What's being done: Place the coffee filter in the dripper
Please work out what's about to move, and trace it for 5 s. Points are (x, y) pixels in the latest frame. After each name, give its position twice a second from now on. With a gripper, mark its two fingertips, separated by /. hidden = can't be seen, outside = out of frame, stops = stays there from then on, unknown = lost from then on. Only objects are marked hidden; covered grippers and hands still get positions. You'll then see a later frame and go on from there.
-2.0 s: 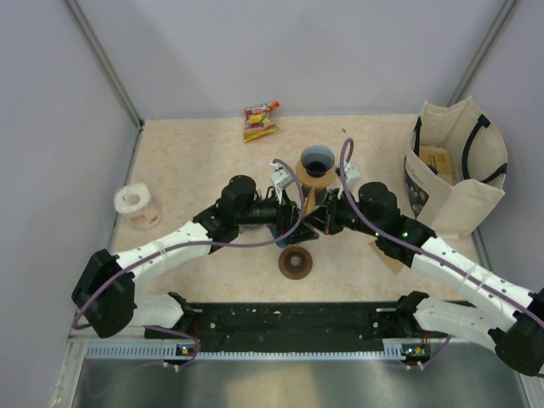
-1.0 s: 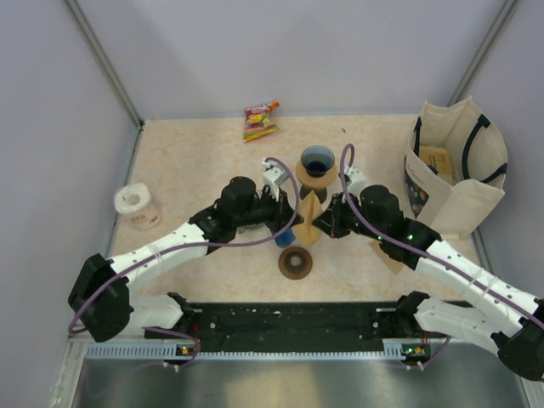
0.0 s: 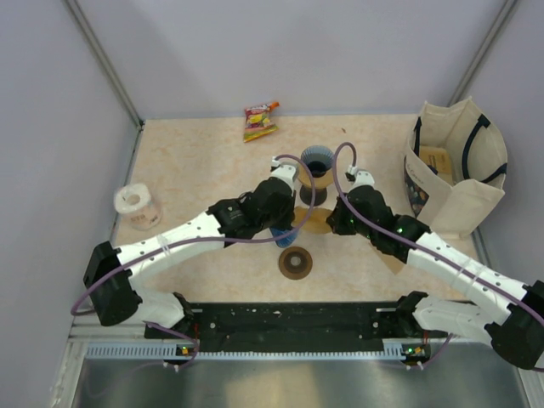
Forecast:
brown paper coffee filter: (313, 220) (318, 216) (313, 194) (318, 162) (321, 145) (319, 152) stops
robot's left gripper: (293, 216)/(293, 216) (287, 215)/(312, 224) (281, 201)/(308, 213) (246, 186)/(275, 193) (225, 206)/(256, 207) (222, 209)/(253, 209) (224, 210)/(255, 210) (227, 210)/(258, 211) stops
robot's right gripper: (328, 219)/(329, 219) (325, 218)/(326, 218) (320, 196)/(321, 196) (336, 158)/(336, 158) (330, 149)/(331, 149) (329, 159)/(329, 159) (329, 158)/(329, 158) (329, 156)/(331, 157) (323, 150)/(335, 151) (315, 136)/(324, 136) (314, 142)/(319, 142)

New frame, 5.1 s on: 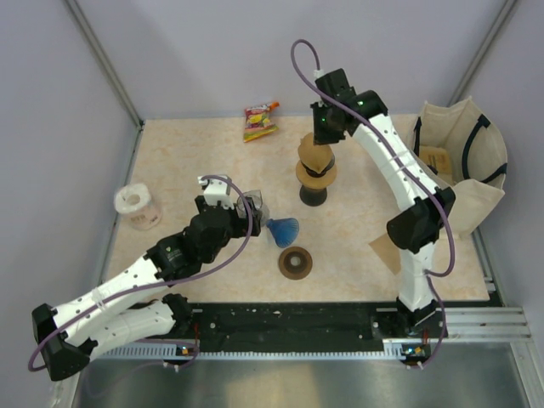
robot's right gripper: (315, 143)/(318, 143) (317, 156)/(320, 156) (314, 157)/(317, 157) (316, 162)/(318, 161) (316, 167)/(318, 167) (315, 170)/(317, 170) (315, 172)/(317, 171) (315, 172)/(317, 171) (314, 171)/(317, 170) (311, 167)/(319, 166) (311, 167)/(318, 165)

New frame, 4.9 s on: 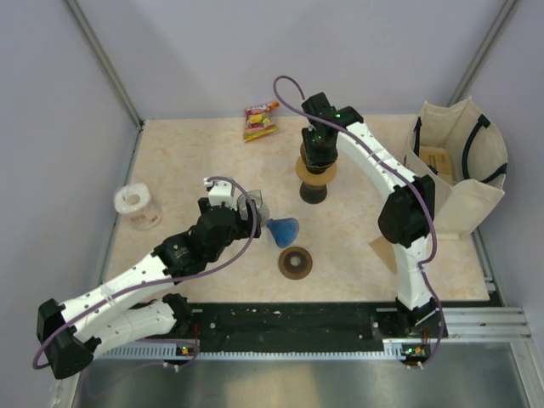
robot's left gripper: (229, 214)/(259, 215) (229, 214)/(259, 216) (229, 215)/(259, 216) (229, 215)/(259, 216) (229, 215)/(259, 216) (229, 215)/(259, 217) (228, 214)/(259, 216) (223, 217)/(253, 216) (225, 224)/(255, 222) (257, 245)/(281, 247) (284, 250)/(300, 251)
robot's right gripper: (310, 167)/(319, 165) (313, 167)/(316, 166) (313, 165)/(314, 165) (313, 165)/(315, 165) (314, 163)/(315, 163) (315, 154)/(316, 154) (338, 142)/(340, 142) (343, 187)/(373, 185) (343, 211)/(372, 209) (344, 220)/(372, 219) (344, 222)/(373, 221)

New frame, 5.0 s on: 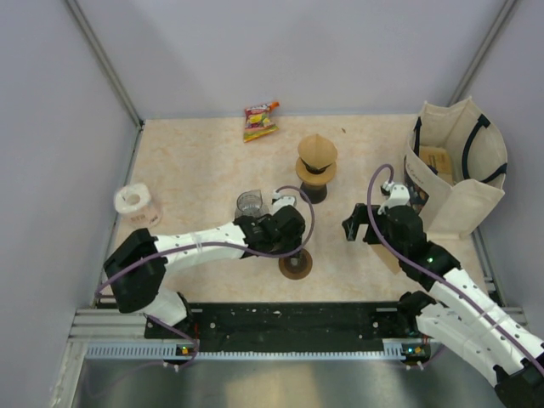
dark wooden ring: (295, 263) (295, 263) (295, 263) (296, 264) (298, 260) (302, 235) (293, 216) (289, 208) (288, 203) (290, 194) (285, 186)
robot's left gripper: (283, 250)/(300, 251) (283, 257)/(292, 258) (287, 260)/(295, 260) (288, 260)/(292, 261) (291, 258)/(291, 258) (293, 229)/(293, 229) (281, 209)/(281, 209) (280, 206)/(280, 206) (264, 202)/(286, 207) (236, 192)/(265, 186) (253, 196)/(271, 188)
robot's right gripper: (344, 222)/(373, 221) (347, 222)/(376, 222) (347, 223)/(376, 222) (347, 223)/(376, 222) (348, 222)/(377, 221) (335, 223)/(358, 214) (309, 217)/(321, 209) (298, 212)/(301, 209) (298, 204)/(299, 203) (302, 203)/(302, 202) (294, 197)/(295, 196)

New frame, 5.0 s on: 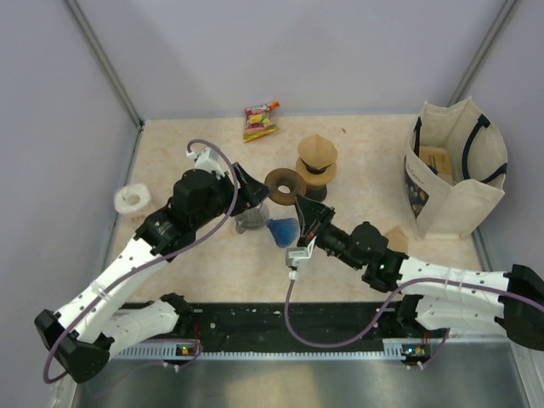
dark wooden ring: (285, 186) (285, 187) (282, 187) (271, 188) (246, 191) (249, 195) (251, 197) stops
robot's left gripper: (253, 196)/(271, 188) (268, 194)/(273, 190) (273, 190)/(275, 187) (259, 189)/(260, 187) (234, 194)/(236, 192) (238, 195)/(240, 193) (241, 199)/(242, 197) (237, 205)/(240, 200) (229, 213)/(240, 201) (213, 208)/(234, 193) (246, 203)/(274, 203)
robot's right gripper: (294, 197)/(295, 196) (292, 200)/(293, 199) (294, 199)/(295, 195) (294, 218)/(301, 192) (313, 206)/(345, 186) (338, 207)/(372, 195) (331, 211)/(364, 198) (329, 211)/(361, 196) (328, 210)/(360, 195) (328, 214)/(360, 201) (334, 218)/(366, 209)

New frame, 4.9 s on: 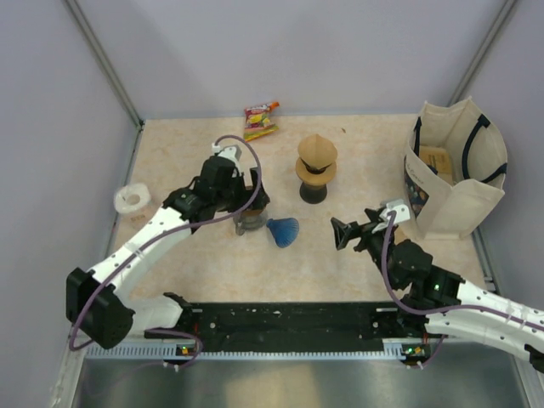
blue ribbed cone dripper: (283, 231) (283, 231) (283, 231) (286, 230) (291, 225) (293, 217) (264, 194) (255, 191) (247, 189) (247, 192) (247, 195)
robot's left gripper: (240, 203)/(268, 200) (275, 217)/(303, 226) (272, 220)/(293, 227) (274, 225)/(285, 229) (278, 226)/(279, 227) (278, 216)/(279, 217) (240, 195)/(241, 195) (236, 196)/(237, 195) (234, 197)/(235, 197) (234, 200)/(235, 200) (234, 203)/(235, 203)
robot's right gripper: (333, 218)/(365, 209) (340, 218)/(373, 212) (349, 216)/(381, 211) (349, 216)/(382, 211) (352, 215)/(384, 211) (352, 216)/(384, 211) (345, 221)/(378, 214) (339, 225)/(372, 217) (342, 223)/(375, 216) (342, 225)/(375, 217) (326, 221)/(358, 211)

